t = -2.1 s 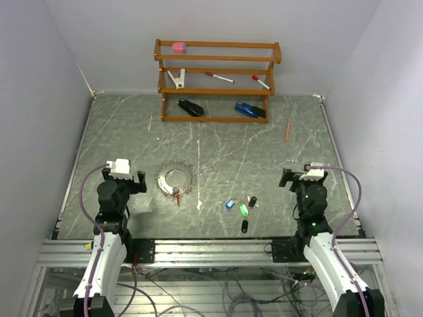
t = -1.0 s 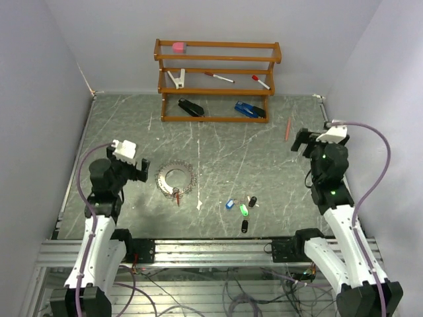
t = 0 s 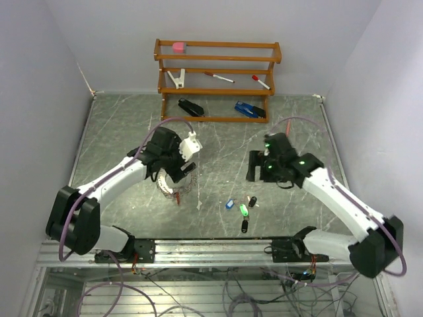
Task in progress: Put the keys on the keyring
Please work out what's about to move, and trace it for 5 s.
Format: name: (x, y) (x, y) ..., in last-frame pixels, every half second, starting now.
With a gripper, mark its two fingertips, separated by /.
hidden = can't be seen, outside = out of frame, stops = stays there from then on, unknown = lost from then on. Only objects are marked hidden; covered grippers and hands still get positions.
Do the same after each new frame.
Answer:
key with green tag: (243, 209) (243, 209) (243, 209) (243, 209) (243, 209) (244, 209) (245, 209) (241, 202) (237, 194) (231, 188) (228, 189)
robot's left gripper: (176, 159)/(186, 175) (183, 162)/(191, 176) (180, 160)/(190, 174) (178, 158)/(189, 172) (177, 157)/(188, 171) (177, 156)/(187, 171) (176, 156)/(187, 171) (176, 156)/(187, 171) (174, 153)/(185, 167) (182, 163)/(187, 177) (178, 171)/(181, 186)
robot's right gripper: (248, 177)/(268, 178) (244, 190)/(257, 189) (237, 200)/(246, 199) (242, 208)/(250, 207) (239, 206)/(245, 205) (237, 202)/(242, 201) (240, 201)/(244, 200) (244, 202)/(245, 202) (247, 197)/(248, 197) (233, 183)/(233, 183) (228, 182)/(228, 182)

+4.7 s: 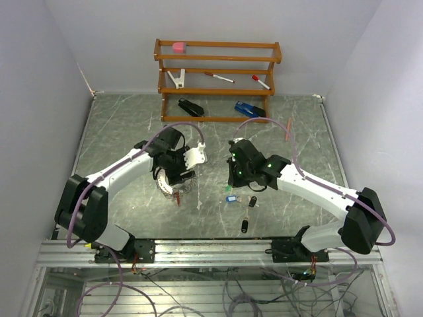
metal keyring disc with red tag: (176, 178) (176, 178) (176, 178) (181, 177) (185, 173) (189, 167) (188, 170) (185, 168) (186, 167) (188, 168) (190, 170)
robot's left gripper: (180, 167)/(183, 182) (180, 173)/(182, 188) (183, 177)/(185, 190) (184, 182)/(186, 193) (185, 187)/(185, 187) (188, 172)/(188, 172) (188, 163)/(188, 163) (179, 155)/(179, 155) (181, 151)/(181, 151) (187, 159)/(187, 159) (189, 159)/(189, 159)
robot's right gripper: (229, 182)/(230, 182) (229, 184)/(229, 184) (229, 185)/(230, 185) (230, 184)/(230, 184) (230, 184)/(231, 184) (230, 184)/(231, 184) (225, 188)/(226, 188) (224, 184)/(224, 184) (218, 162)/(226, 161) (207, 157)/(211, 154) (197, 158)/(199, 156)

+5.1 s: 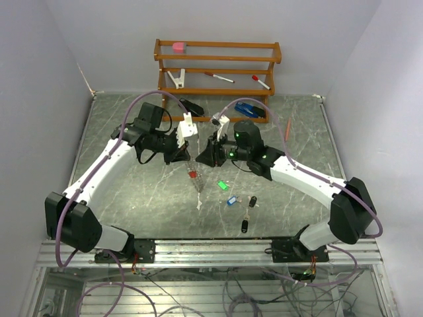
metal keyring disc with red tag: (194, 174) (190, 173) (191, 174) (192, 174) (194, 173) (197, 170) (199, 166) (200, 168) (198, 169) (198, 168) (194, 171)
robot's left gripper: (190, 159)/(190, 159) (190, 162)/(190, 162) (192, 161)/(192, 161) (191, 160)/(191, 160) (193, 156)/(193, 158) (195, 146)/(196, 152) (196, 143)/(198, 149) (200, 146)/(201, 151) (201, 151)/(201, 151) (200, 152)/(200, 152) (196, 154)/(196, 154)
robot's right gripper: (196, 159)/(198, 158) (194, 159)/(195, 158) (192, 160)/(193, 159) (192, 161)/(192, 161) (195, 159)/(195, 159) (201, 153)/(201, 152) (202, 150)/(202, 150) (202, 149)/(202, 148) (203, 149)/(203, 149) (203, 151)/(203, 151) (198, 154)/(199, 154)

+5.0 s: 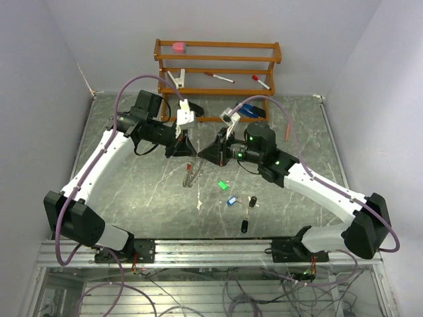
metal keyring disc with red tag: (194, 171) (195, 172) (194, 171) (199, 171) (205, 169) (204, 169) (202, 168) (200, 170) (194, 169) (188, 168) (188, 167)
robot's left gripper: (196, 154)/(196, 154) (195, 155)/(195, 155) (196, 154)/(196, 154) (201, 149)/(201, 152) (203, 149)/(203, 152) (204, 151)/(204, 153) (204, 152)/(204, 152) (201, 155)/(201, 155) (192, 153)/(192, 153) (188, 155)/(188, 155) (188, 155)/(188, 155)
robot's right gripper: (198, 154)/(199, 153) (196, 155)/(197, 154) (197, 154)/(197, 154) (205, 152)/(205, 152) (206, 149)/(206, 149) (206, 149)/(206, 149) (205, 150)/(205, 150) (210, 149)/(213, 146) (225, 160)/(230, 158) (229, 185)/(233, 184) (220, 178)/(224, 177)

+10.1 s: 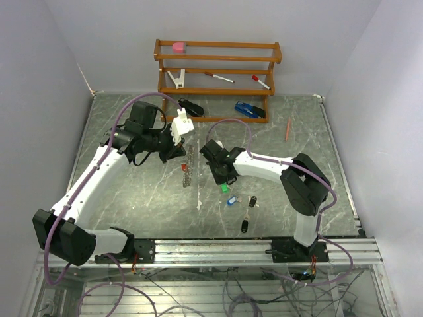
metal keyring disc with red tag: (188, 166) (188, 166) (188, 166) (188, 166) (188, 166) (188, 166) (188, 166) (193, 172) (194, 172) (194, 173) (197, 175)
key with green tag: (225, 187) (225, 186) (225, 186) (225, 186) (226, 186) (227, 188) (227, 182) (225, 170) (214, 168) (206, 165) (206, 164)
robot's left gripper: (185, 153)/(185, 153) (185, 153)/(185, 153) (185, 153)/(185, 153) (184, 153)/(184, 153) (184, 153)/(184, 153) (184, 153)/(184, 153) (184, 153)/(184, 153) (191, 159)/(191, 159) (192, 161)/(192, 161) (193, 162)/(193, 162) (196, 161)/(196, 161)
robot's right gripper: (220, 181)/(222, 181) (224, 179)/(225, 178) (221, 179)/(228, 177) (220, 180)/(225, 179) (221, 180)/(224, 180) (224, 180)/(225, 180) (226, 178)/(227, 178) (224, 166)/(224, 166) (212, 163)/(213, 163) (205, 160)/(205, 160) (201, 156)/(201, 156)

